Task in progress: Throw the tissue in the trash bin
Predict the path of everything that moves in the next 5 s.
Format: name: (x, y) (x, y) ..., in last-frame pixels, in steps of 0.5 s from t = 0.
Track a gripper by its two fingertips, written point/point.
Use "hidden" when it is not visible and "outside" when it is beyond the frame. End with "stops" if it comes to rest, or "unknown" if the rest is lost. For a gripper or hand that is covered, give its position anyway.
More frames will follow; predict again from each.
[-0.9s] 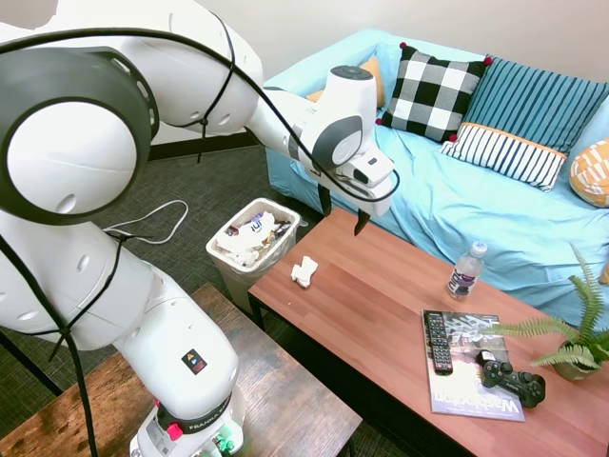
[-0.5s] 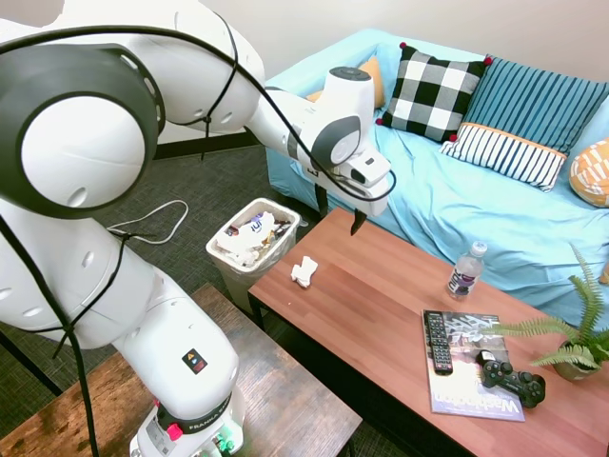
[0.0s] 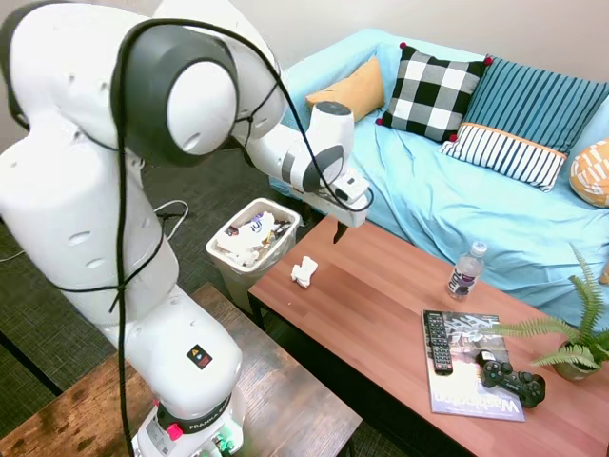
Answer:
crumpled white tissue: (304, 271) (304, 271) (304, 271) (304, 271) (304, 272) (304, 272) (309, 251) (293, 212) (274, 198) (259, 196) (247, 195)
gripper: (337, 238)/(312, 223) (324, 260)/(300, 248) (318, 272)/(295, 261) (317, 279)/(294, 267) (314, 277)/(295, 266) (311, 275)/(300, 269) (311, 260)/(309, 259) (301, 213)/(301, 213) (268, 196)/(268, 196) (249, 198)/(249, 198) (253, 197)/(249, 196)

